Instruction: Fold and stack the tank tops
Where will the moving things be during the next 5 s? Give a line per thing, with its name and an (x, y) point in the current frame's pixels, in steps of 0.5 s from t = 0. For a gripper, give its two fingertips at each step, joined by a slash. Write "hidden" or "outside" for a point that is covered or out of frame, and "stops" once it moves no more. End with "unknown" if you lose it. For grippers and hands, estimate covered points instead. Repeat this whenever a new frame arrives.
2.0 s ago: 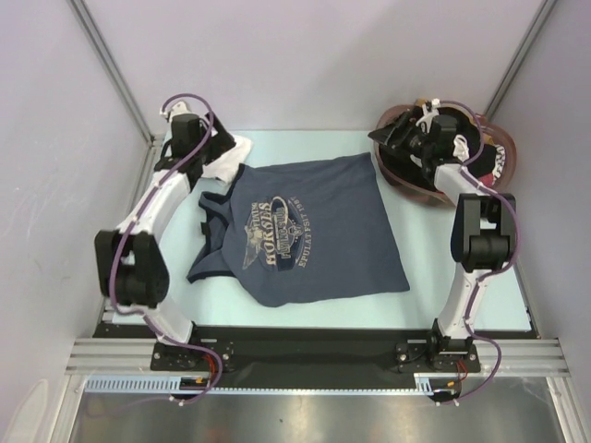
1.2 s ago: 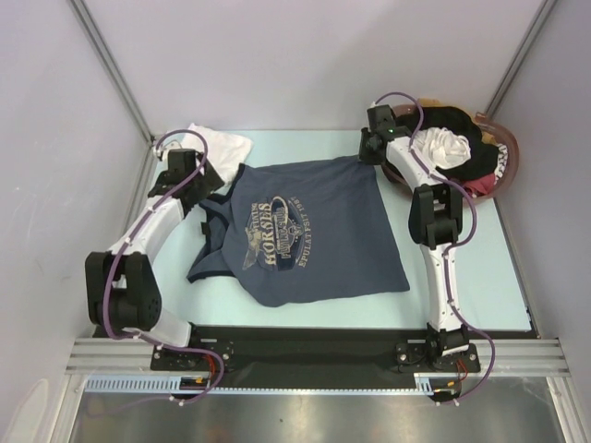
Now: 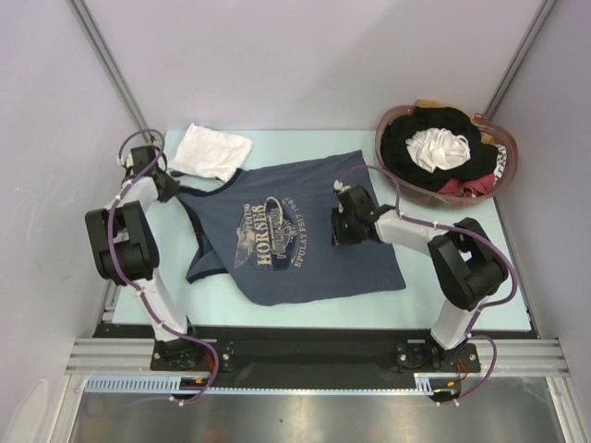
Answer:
robot's left gripper: (173, 194)/(177, 190) (169, 226)/(189, 205) (166, 258)/(181, 230) (184, 288)/(192, 261) (186, 274)/(186, 273) (157, 285)/(158, 280) (161, 270)/(175, 242) (241, 277)/(268, 265) (244, 300)/(273, 288) (238, 306)/(263, 295) (247, 309)/(262, 303)
robot's right gripper: (334, 241)/(341, 240) (353, 244)/(363, 245) (380, 249)/(390, 253) (374, 248)/(384, 251) (377, 245)/(386, 248) (378, 251)/(386, 253) (381, 254)/(389, 256) (390, 273)/(407, 283) (395, 284)/(404, 291) (396, 284)/(396, 284) (397, 285)/(397, 285)

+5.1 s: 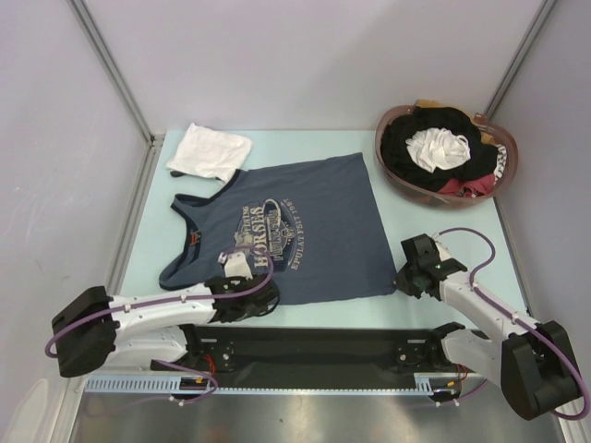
blue printed tank top: (289, 232) (290, 231) (291, 232) (290, 232) (287, 225) (286, 220) stops
robot's left gripper: (247, 306)/(261, 302) (255, 293)/(255, 293) (254, 295)/(254, 295) (254, 302)/(254, 302) (250, 273)/(250, 273) (247, 254)/(247, 254) (242, 245)/(242, 245) (243, 240)/(243, 240) (223, 230)/(248, 224) (226, 236)/(248, 232) (227, 235)/(248, 231)
robot's right gripper: (397, 285)/(397, 285) (398, 285)/(398, 285) (402, 279)/(402, 279) (402, 269)/(402, 269) (395, 244)/(395, 244) (392, 226)/(392, 226) (385, 216)/(385, 216) (381, 208)/(384, 210) (376, 205)/(388, 211) (365, 218)/(378, 224) (367, 215)/(367, 215)

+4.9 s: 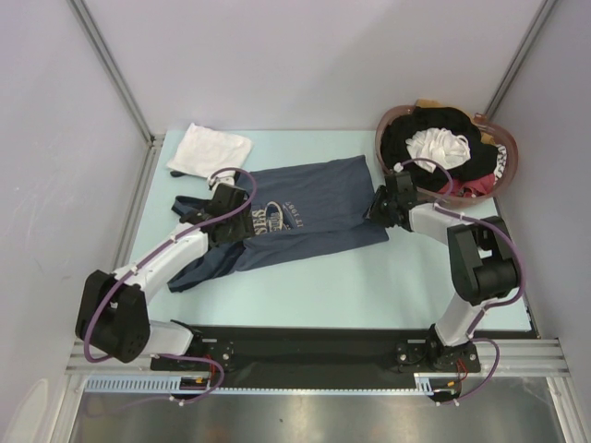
robot's left gripper: (227, 235)/(248, 231) (229, 236)/(249, 232) (233, 232)/(253, 229) (236, 231)/(253, 228) (234, 237)/(248, 234) (240, 245)/(252, 243) (240, 251)/(252, 248) (231, 253)/(245, 246) (224, 249)/(238, 241) (227, 246)/(236, 240) (219, 248)/(233, 245)
robot's right gripper: (365, 216)/(370, 218) (367, 200)/(367, 200) (371, 194)/(372, 195) (359, 181)/(371, 188) (363, 212)/(363, 212) (361, 234)/(361, 234) stops

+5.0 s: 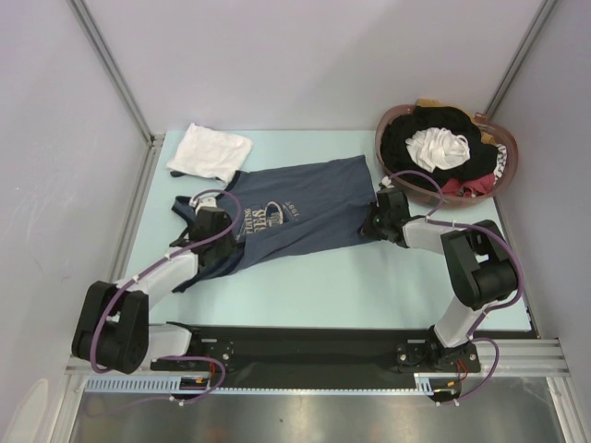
robot's left gripper: (219, 248)/(233, 244) (223, 248)/(238, 248) (229, 247)/(229, 247) (219, 236)/(219, 236) (215, 236)/(227, 231) (237, 249)/(245, 244) (245, 248)/(247, 246) (238, 237)/(238, 236) (226, 232)/(226, 232) (204, 235)/(217, 227) (211, 246)/(238, 234)
robot's right gripper: (359, 231)/(359, 231) (359, 231)/(359, 231) (359, 231)/(359, 231) (360, 230)/(360, 230) (359, 229)/(359, 229) (359, 229)/(359, 229) (359, 229)/(359, 229) (359, 229)/(359, 229) (359, 229)/(359, 229) (360, 229)/(360, 229) (372, 231)/(382, 236)

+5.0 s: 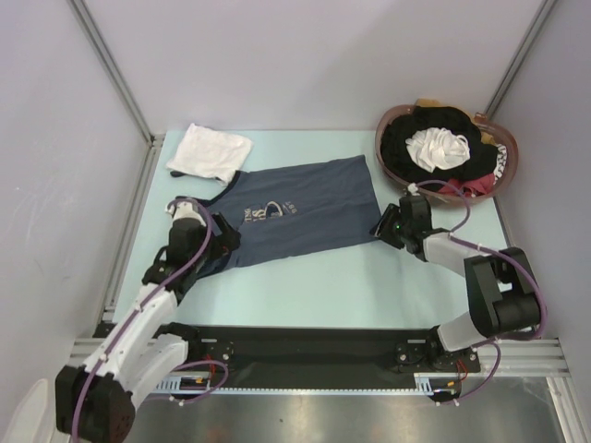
blue printed tank top: (286, 216) (287, 216) (296, 220) (300, 224) (300, 225) (302, 233) (298, 246) (298, 253) stops
robot's left gripper: (211, 246)/(238, 234) (213, 269)/(235, 252) (229, 278)/(247, 262) (246, 278)/(254, 269) (248, 261)/(250, 259) (238, 271)/(238, 271) (226, 295)/(230, 291) (211, 295)/(234, 276) (203, 237)/(231, 222) (220, 218)/(248, 208) (225, 219)/(253, 209)
robot's right gripper: (372, 231)/(382, 236) (381, 231)/(388, 237) (397, 237)/(397, 237) (403, 252)/(403, 252) (404, 251)/(404, 251) (409, 264)/(409, 264) (402, 297)/(403, 298) (414, 275)/(422, 283) (407, 232)/(413, 235) (438, 208)/(441, 211) (443, 206)/(446, 209)

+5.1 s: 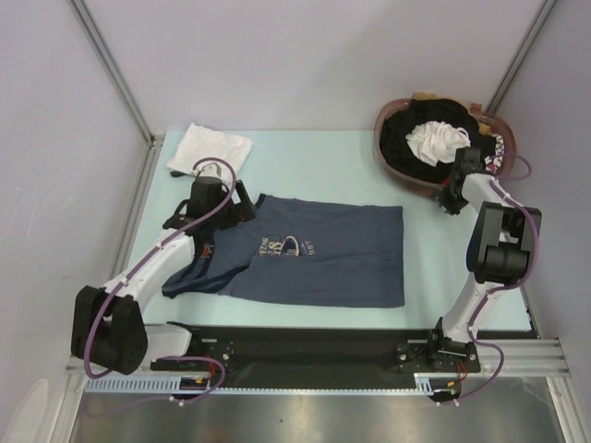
robot's left gripper: (227, 218)/(254, 209) (234, 201)/(261, 196) (238, 193)/(264, 191) (239, 194)/(265, 194) (239, 196)/(265, 195) (240, 196)/(265, 196) (245, 193)/(263, 193) (247, 193)/(265, 194) (259, 194)/(267, 194) (264, 196)/(264, 196) (257, 197)/(257, 197)
robot's right gripper: (442, 206)/(446, 210) (414, 207)/(424, 215) (392, 197)/(404, 201) (394, 204)/(406, 207) (389, 205)/(398, 207) (392, 206)/(402, 208) (398, 207)/(398, 207) (396, 207)/(396, 207) (394, 205)/(394, 205) (394, 205)/(394, 205) (398, 210)/(398, 210)

